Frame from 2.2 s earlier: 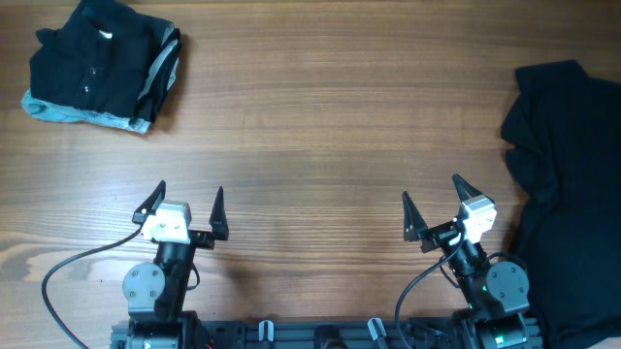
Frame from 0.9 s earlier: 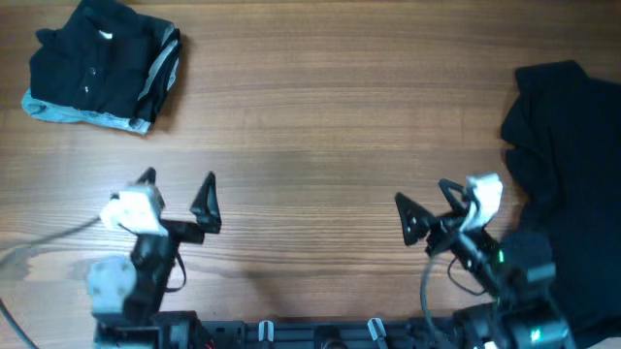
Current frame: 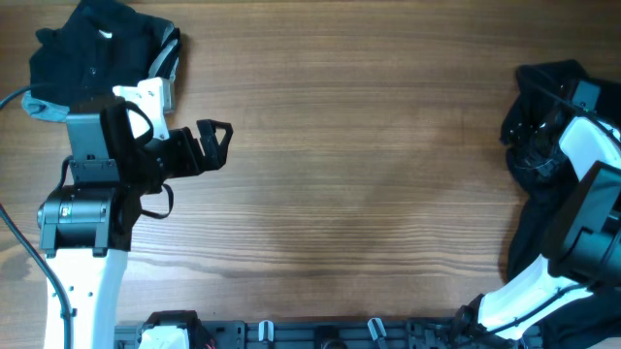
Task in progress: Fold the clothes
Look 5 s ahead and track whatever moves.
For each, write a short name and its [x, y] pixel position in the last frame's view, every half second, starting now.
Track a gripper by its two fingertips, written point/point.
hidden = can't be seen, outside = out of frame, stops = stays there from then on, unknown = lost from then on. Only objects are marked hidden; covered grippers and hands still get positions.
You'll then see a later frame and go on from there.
black t-shirt: [574, 199] [514, 174] [427, 182] [427, 182] [405, 179] [319, 165] [319, 165] [392, 149] [380, 150] [331, 153] [331, 153]
robot's left gripper: [182, 136]/[230, 131] [170, 118]/[223, 119] [186, 121]/[237, 119] [290, 124]/[310, 131] [305, 135]/[307, 136] [182, 134]/[189, 132] [169, 109]/[191, 102] [215, 99]/[245, 96] [251, 139]/[252, 139] [176, 157]/[197, 148] [166, 138]/[203, 121]
robot's right gripper: [514, 139]/[536, 163] [361, 135]/[361, 135] [351, 124]/[383, 125] [404, 121]/[437, 135] [406, 122]/[440, 138] [476, 147]/[504, 173] [490, 147]/[491, 148] [554, 91]/[575, 117] [475, 130]/[499, 153] [459, 193]/[479, 215] [521, 214]/[524, 218]

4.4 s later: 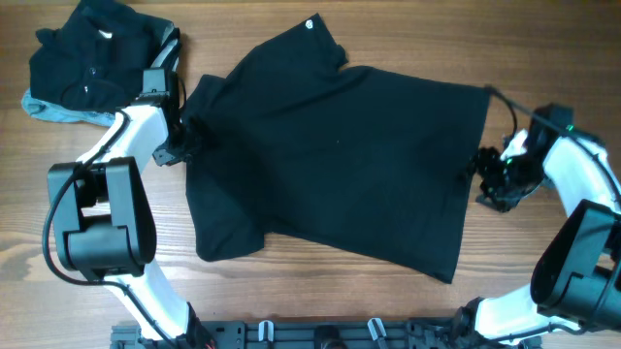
black t-shirt: [331, 153] [331, 153] [337, 153] [356, 153] [351, 153] [331, 149] [330, 149] [330, 149] [331, 146] stops
robot's left gripper: [184, 152]/[190, 149] [163, 143]/[200, 126] [170, 134]/[206, 118] [168, 130]/[209, 112] [249, 121]/[251, 121] [203, 116]/[220, 110] [180, 122]/[213, 111] [208, 244]/[229, 230] [234, 250]/[235, 250] [227, 206]/[228, 206] [227, 207]/[228, 207]
robot's right gripper: [459, 174]/[480, 196] [502, 216]/[502, 216] [451, 196]/[469, 214] [513, 177]/[530, 199] [496, 167]/[519, 193] [481, 202]/[506, 233] [464, 235]/[465, 235] [470, 221]/[470, 222] [470, 223]/[470, 224] [461, 234]/[474, 254] [466, 232]/[466, 232]

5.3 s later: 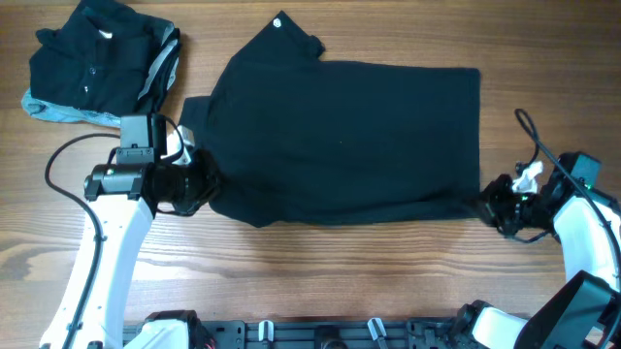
black t-shirt: [334, 135] [342, 119] stops
robot's left gripper: [227, 179]/[227, 179] [216, 136]/[216, 136] [222, 123]/[224, 122] [211, 144]/[234, 135] [247, 127]/[247, 127] [232, 126]/[253, 121] [259, 107]/[259, 107] [260, 116]/[278, 110] [282, 146]/[299, 142] [298, 109]/[303, 108] [274, 138]/[274, 138]
robot's right gripper: [466, 198]/[466, 199] [475, 177]/[475, 178] [480, 170]/[480, 171] [475, 167]/[486, 193] [466, 179]/[480, 202] [467, 177]/[481, 200] stops

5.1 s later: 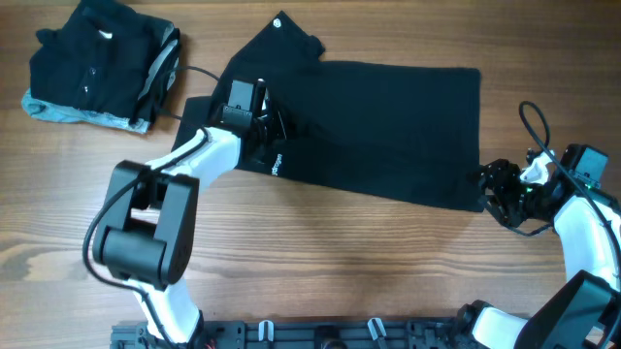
black t-shirt: [339, 120] [339, 120] [339, 120] [339, 120] [339, 120] [339, 120] [323, 127] [300, 138] stops
robot's left gripper: [275, 128]/[276, 128] [279, 116]/[280, 116] [315, 113]/[321, 113] [258, 91]/[258, 91] [253, 118]/[260, 116] [186, 162]/[213, 145] [184, 182]/[184, 182] [153, 195]/[174, 182] [226, 145]/[226, 145] [254, 117]/[264, 114] [185, 164]/[199, 156]
robot's right gripper: [469, 173]/[483, 196] [468, 174]/[484, 196] [470, 174]/[485, 196] [471, 174]/[487, 196] [471, 178]/[488, 200] [459, 191]/[477, 213] [455, 198]/[473, 221] [437, 181]/[455, 194] [450, 163]/[474, 180] [452, 160]/[478, 179] [448, 163]/[463, 173]

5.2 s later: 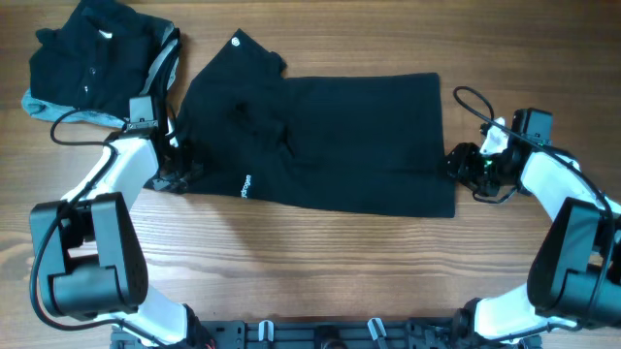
robot's left gripper: [181, 174]/[196, 165] [180, 173]/[197, 165] [174, 174]/[194, 161] [225, 136]/[253, 133] [217, 108]/[246, 106] [212, 95]/[212, 95] [210, 90]/[210, 90] [210, 93]/[210, 93] [195, 96]/[224, 85] [182, 154]/[211, 142] [182, 159]/[212, 146]
robot's right gripper: [443, 162]/[461, 174] [451, 160]/[452, 161] [446, 136]/[468, 149] [449, 166]/[470, 184] [449, 169]/[470, 188] [454, 167]/[476, 187] [436, 140]/[443, 144] [438, 142]/[452, 150] [450, 106]/[468, 121] [433, 99]/[449, 107] [442, 77]/[462, 92]

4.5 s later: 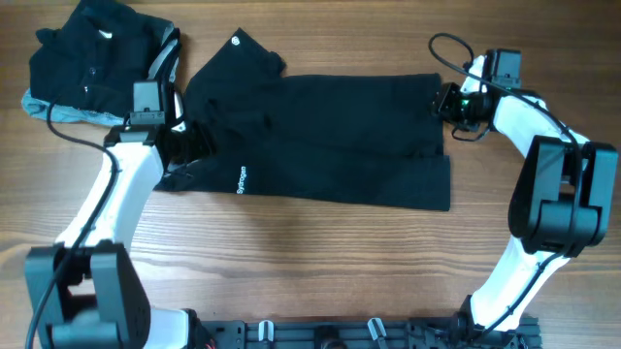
black t-shirt: [299, 133] [299, 126] [299, 125] [313, 136] [321, 150] [305, 160] [288, 171] [290, 175] stops
robot's left gripper: [182, 154]/[211, 142] [182, 159]/[212, 146] [175, 174]/[205, 161] [165, 187]/[195, 172] [178, 175]/[211, 161] [191, 195]/[195, 194] [136, 243]/[156, 223] [113, 208]/[135, 184] [142, 145]/[174, 126] [199, 85]/[228, 79] [220, 81]/[222, 81]
robot's right gripper: [433, 99]/[449, 107] [442, 77]/[462, 92] [424, 169]/[450, 186] [469, 221]/[472, 224] [471, 153]/[504, 174] [473, 151]/[508, 173] [456, 179]/[492, 202] [437, 236]/[438, 237] [472, 166]/[499, 189] [460, 122]/[485, 138] [461, 120]/[486, 136]

